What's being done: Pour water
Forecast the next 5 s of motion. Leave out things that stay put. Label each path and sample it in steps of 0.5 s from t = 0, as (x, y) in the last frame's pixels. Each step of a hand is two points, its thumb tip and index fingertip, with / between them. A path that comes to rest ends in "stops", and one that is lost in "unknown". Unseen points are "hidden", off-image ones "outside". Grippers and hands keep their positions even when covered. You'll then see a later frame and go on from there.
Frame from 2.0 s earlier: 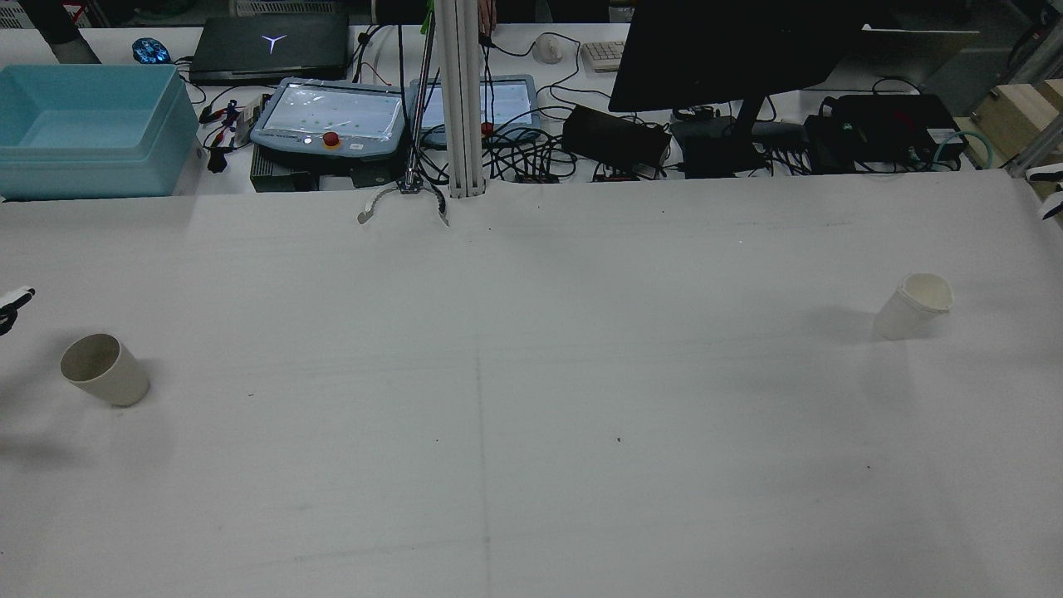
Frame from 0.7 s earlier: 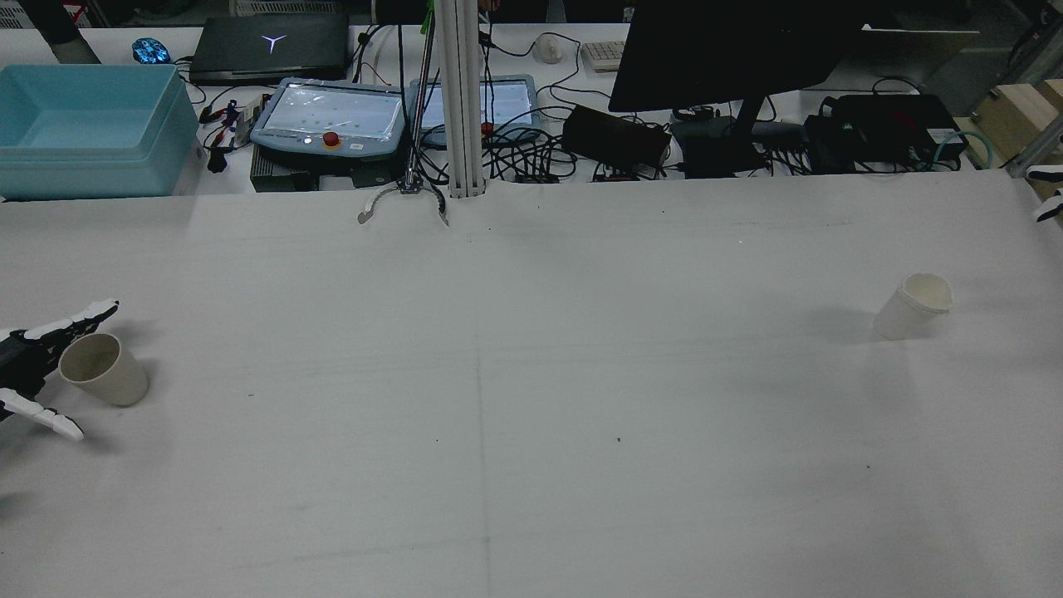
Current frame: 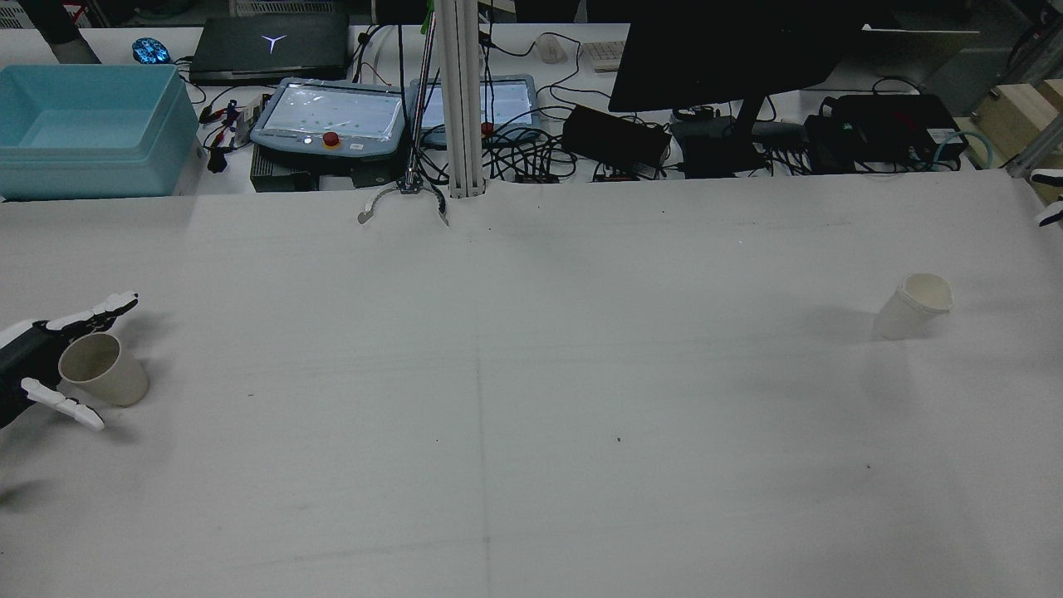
beige paper cup: (103, 369) (106, 369) (105, 366) (103, 362) (110, 350) (130, 344) (139, 346) (146, 347) (148, 346) (153, 349) (169, 354)
left robot hand: (103, 427)/(138, 296) (115, 423)/(152, 297) (121, 414)/(153, 296) (126, 403)/(148, 294) (136, 376)/(155, 284) (158, 367)/(176, 276) (169, 367)/(184, 277) (178, 367)/(189, 277) (179, 367)/(191, 276) (183, 369)/(194, 278) (199, 375)/(209, 282)
right robot hand: (1038, 224)/(1031, 176) (1038, 226)/(1037, 175) (1037, 223)/(1040, 174) (1042, 227)/(1053, 173) (1060, 287)/(1057, 231) (1061, 310)/(1055, 233) (1021, 318)/(1009, 238) (973, 327)/(959, 246) (927, 332)/(917, 254) (908, 337)/(897, 264) (906, 334)/(891, 260)

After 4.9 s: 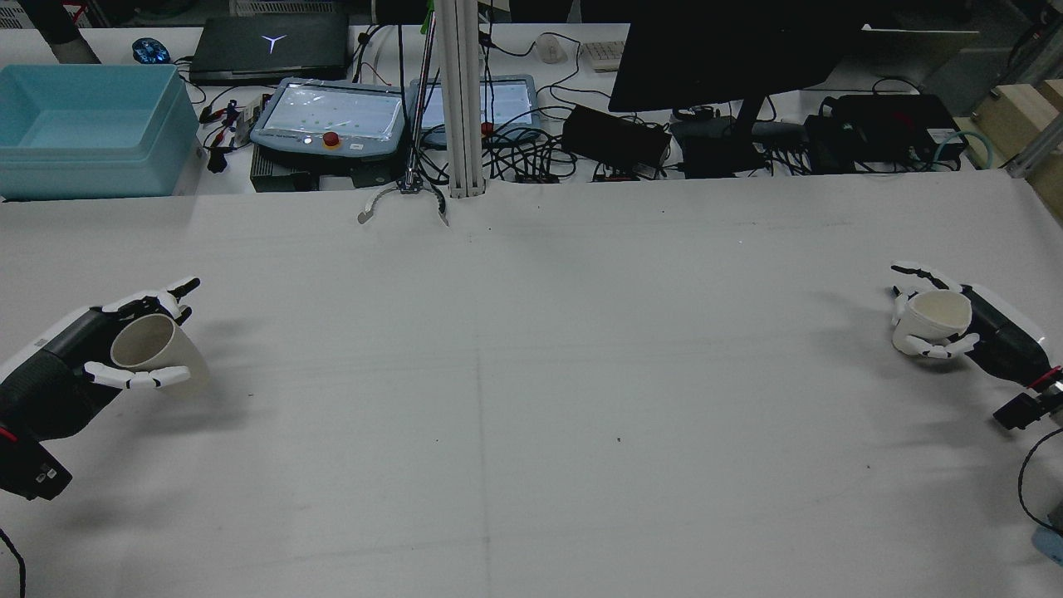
beige paper cup: (159, 354) (249, 358) (339, 362) (423, 346) (497, 348) (531, 351) (540, 343) (549, 335) (505, 333) (403, 332) (294, 333)
white paper cup: (932, 321) (927, 253) (923, 186) (883, 90) (793, 39) (685, 115) (648, 167) (611, 219) (774, 109) (947, 88) hidden
left robot hand: (189, 374)/(199, 281) (281, 381)/(287, 289) (373, 388)/(374, 298) (458, 374)/(458, 281) (530, 379)/(532, 286) (563, 383)/(565, 288) (572, 375)/(574, 281) (582, 368)/(583, 275) (538, 363)/(543, 274) (434, 361)/(447, 274) (324, 359)/(340, 272)
right robot hand: (907, 341)/(892, 267) (903, 280)/(883, 202) (900, 219)/(875, 136) (862, 143)/(836, 45) (782, 110)/(735, 10) (698, 183)/(620, 105) (660, 224)/(590, 147) (621, 265)/(560, 189) (763, 164)/(723, 60) (917, 141)/(897, 31) (1004, 211)/(994, 117)

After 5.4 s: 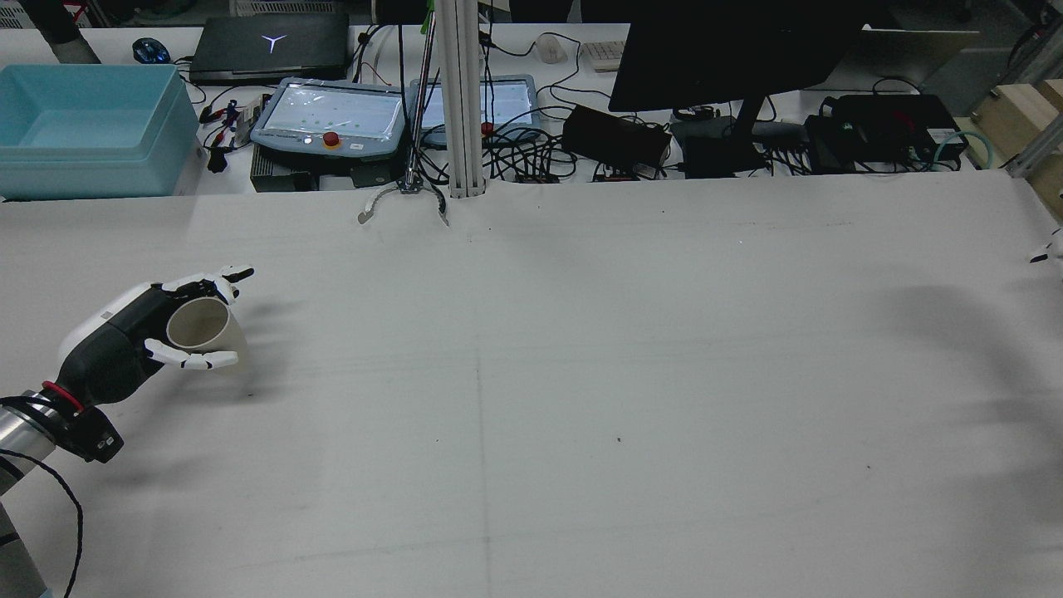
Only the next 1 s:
beige paper cup: (208, 334) (158, 338) (140, 343)
left robot hand: (237, 357)/(254, 271) (186, 359)/(200, 274) (167, 363)/(179, 280)
right robot hand: (1061, 279)/(1060, 201) (1058, 296)/(1052, 214) (1061, 317)/(1044, 254)

